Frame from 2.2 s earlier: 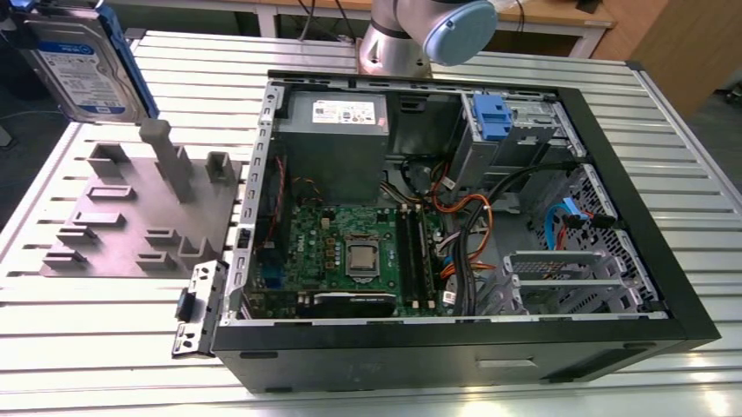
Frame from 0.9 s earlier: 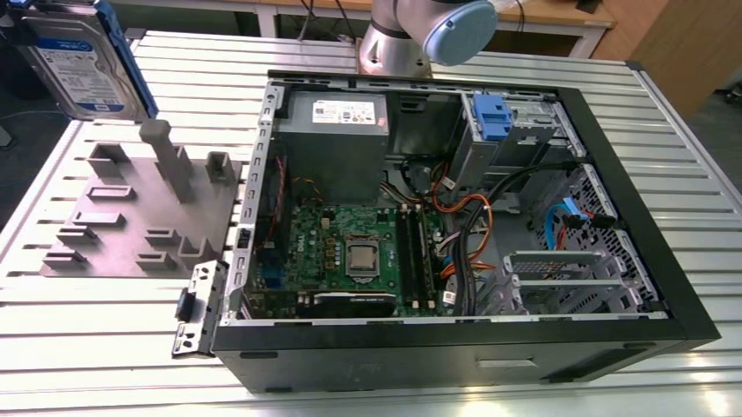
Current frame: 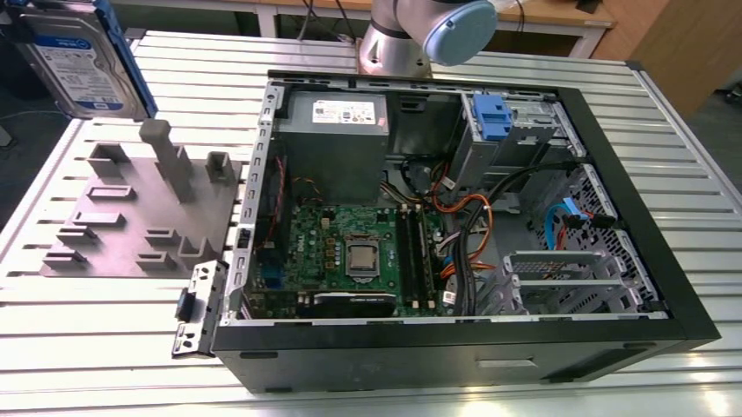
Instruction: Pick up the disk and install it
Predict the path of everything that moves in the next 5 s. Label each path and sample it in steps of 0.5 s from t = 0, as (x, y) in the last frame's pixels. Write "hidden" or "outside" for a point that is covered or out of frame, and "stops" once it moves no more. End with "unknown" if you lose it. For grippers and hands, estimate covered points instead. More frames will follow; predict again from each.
hard disk in blue caddy: (81, 60) (80, 59) (80, 58) (79, 57) (78, 56) (78, 55) (78, 54) (75, 50) (72, 44) (70, 37) (67, 32)

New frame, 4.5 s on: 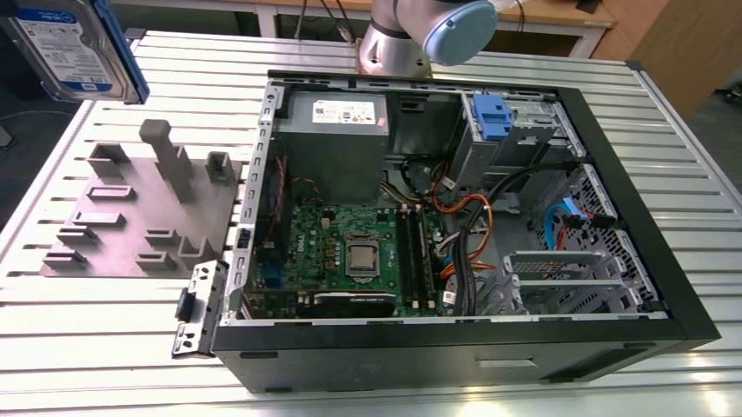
hard disk in blue caddy: (70, 37) (67, 32) (65, 28) (64, 25) (65, 25) (65, 23) (64, 22) stops

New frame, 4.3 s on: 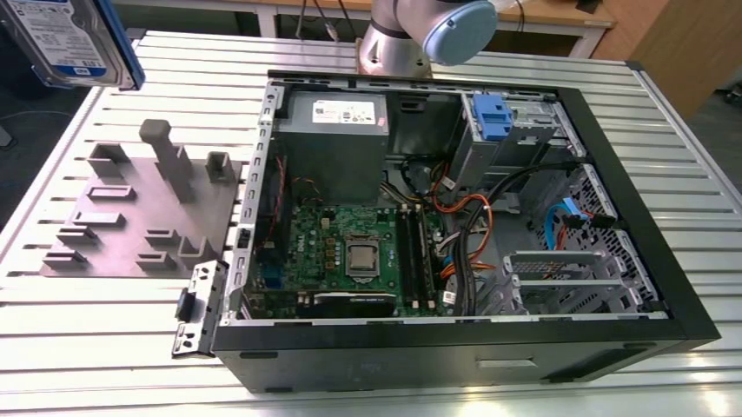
hard disk in blue caddy: (63, 19) (63, 18) (63, 17) (63, 17) (64, 16) (62, 14) (61, 11) (60, 8) (58, 5) stops

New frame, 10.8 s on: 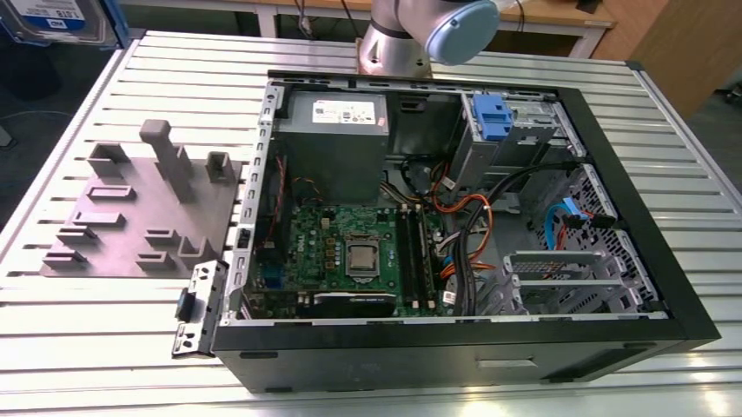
hard disk in blue caddy: (42, 0) (45, 0) (49, 0) (52, 0) (56, 0) (60, 0) (64, 0) stops

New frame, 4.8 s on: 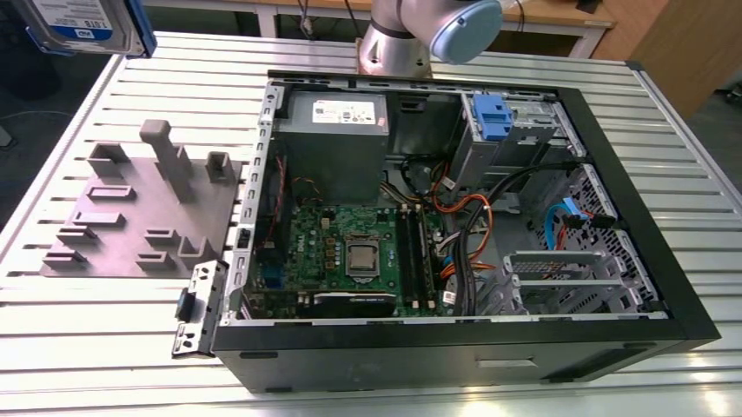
hard disk in blue caddy: (68, 0) (72, 0) (76, 0) (80, 0) (83, 0) (86, 0) (89, 0) stops

